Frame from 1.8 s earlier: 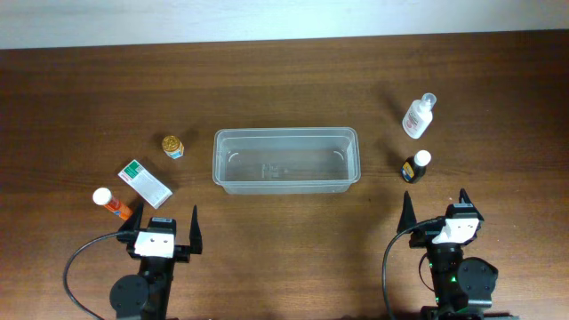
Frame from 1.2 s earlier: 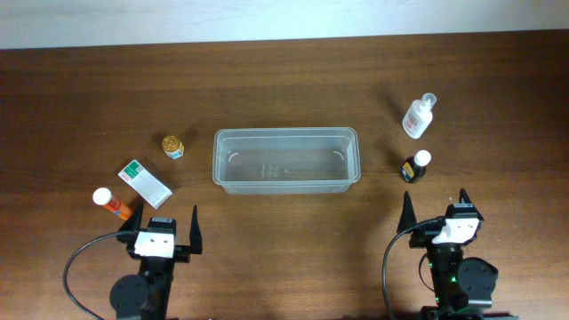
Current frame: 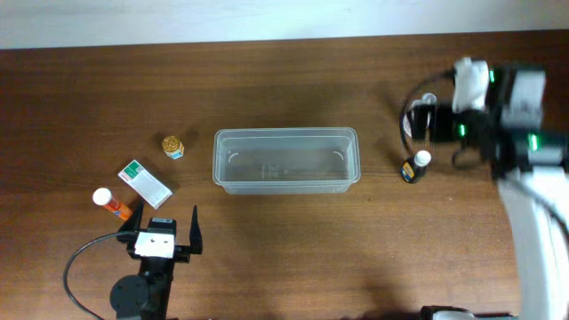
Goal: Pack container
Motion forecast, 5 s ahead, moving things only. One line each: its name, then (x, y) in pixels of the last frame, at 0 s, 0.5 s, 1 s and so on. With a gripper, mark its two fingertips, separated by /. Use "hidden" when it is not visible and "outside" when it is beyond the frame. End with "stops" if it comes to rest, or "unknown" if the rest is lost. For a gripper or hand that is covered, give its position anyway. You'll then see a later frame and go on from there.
white spray bottle: (419, 116) (419, 116) (419, 116) (419, 116) (427, 105) (384, 106) (346, 121) (336, 134) (330, 139) stops
robot's right gripper: (408, 109)/(455, 105) (417, 98)/(457, 97) (407, 115)/(437, 112) (413, 108)/(424, 107) (416, 107)/(425, 106) (365, 86)/(375, 85) (330, 121)/(339, 119) (322, 127)/(330, 125) (321, 134)/(328, 132) (320, 130)/(327, 128) (318, 131)/(335, 129)

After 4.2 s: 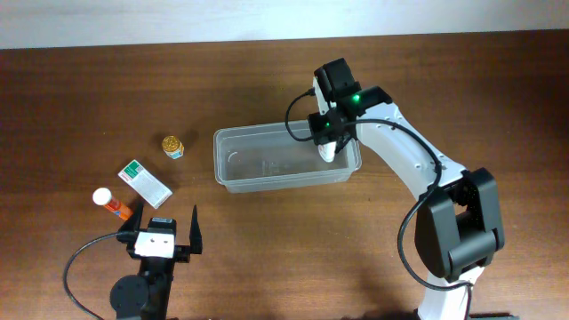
dark bottle with white cap: hidden hidden hidden (415, 167) (415, 167) (415, 167) (414, 167) (413, 170) (415, 160) (400, 143) (360, 146)
robot's right gripper: (319, 132)/(327, 130) (320, 129)/(328, 128) (317, 133)/(338, 130) (328, 106)/(363, 98) (420, 121)/(462, 124) (406, 147)/(440, 151) (400, 161)/(425, 164) (406, 164)/(416, 166) (419, 148)/(429, 150) (383, 138)/(394, 137) (344, 140)/(355, 138)

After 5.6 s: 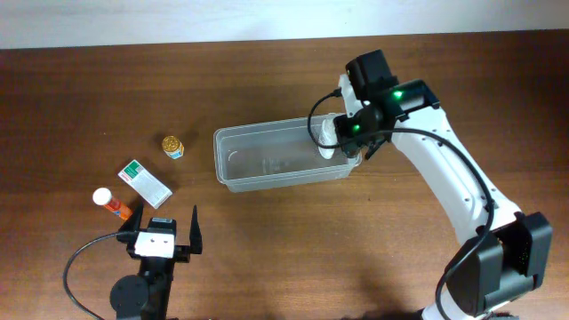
dark bottle with white cap: (353, 146) hidden hidden hidden hidden hidden hidden (334, 161) stops
robot's left gripper: (144, 202)/(194, 207) (144, 202)/(194, 207) (144, 202)/(194, 207) (144, 202)/(194, 207) (144, 202)/(194, 207) (144, 202)/(194, 207) (144, 202)/(194, 207) (144, 202)/(194, 207) (143, 202)/(193, 206) (126, 195)/(180, 196) (116, 166)/(173, 172)
robot's right gripper: (343, 139)/(354, 137) (330, 150)/(341, 148) (329, 155)/(340, 153) (329, 157)/(339, 155) (329, 157)/(339, 155) (327, 157)/(341, 154) (325, 150)/(344, 146) (335, 127)/(368, 120) (433, 89)/(481, 102) (459, 92)/(507, 110) (460, 91)/(507, 109)

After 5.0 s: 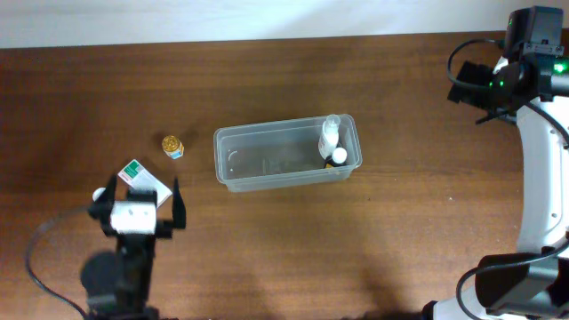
small jar with gold lid: (172, 148) (172, 148) (172, 148) (172, 148) (172, 148) (173, 148) (175, 148) (176, 145) (172, 132) (201, 130) (231, 135)
robot's left gripper: (117, 173)/(174, 177) (144, 109)/(189, 116) (143, 125)/(181, 123) (150, 137)/(187, 134) (152, 145)/(187, 141) (166, 142)/(202, 145) (164, 147)/(191, 146) (172, 146)/(186, 146) (167, 135)/(182, 135) (195, 115)/(211, 117) (230, 132)/(246, 137)

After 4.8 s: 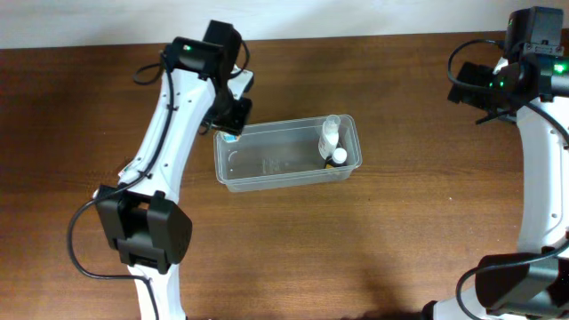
small jar with gold lid: (229, 132) (236, 140) (240, 150) (242, 157) stops
robot's left gripper: (225, 127)/(241, 131) (233, 136)/(248, 141) (239, 153)/(252, 158) (238, 153)/(252, 158) (234, 152)/(255, 159) (229, 124)/(256, 134) (175, 114)/(212, 119) (114, 169)/(150, 156) (91, 189)/(129, 167) (89, 205)/(129, 178) (100, 209)/(133, 187)

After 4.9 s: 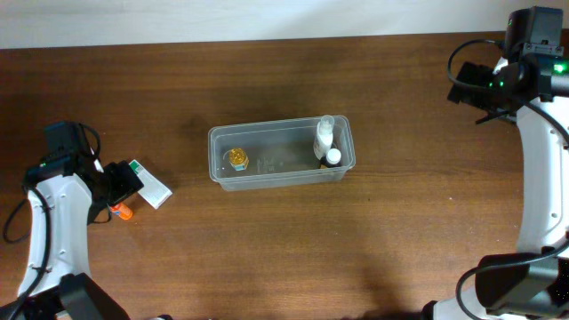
orange tube with white cap: (112, 204) (112, 204) (118, 202) (118, 187) (154, 150) (207, 126) (223, 141) (224, 157) (224, 160) stops
robot's left gripper: (99, 210)/(134, 186) (98, 203)/(130, 182) (107, 197)/(121, 188) (110, 193)/(120, 186) (144, 133)/(156, 130) (206, 112)/(218, 114) (225, 127)/(237, 130) (219, 142)/(230, 144) (225, 151)/(235, 154) (222, 149)/(241, 154) (216, 140)/(246, 148)

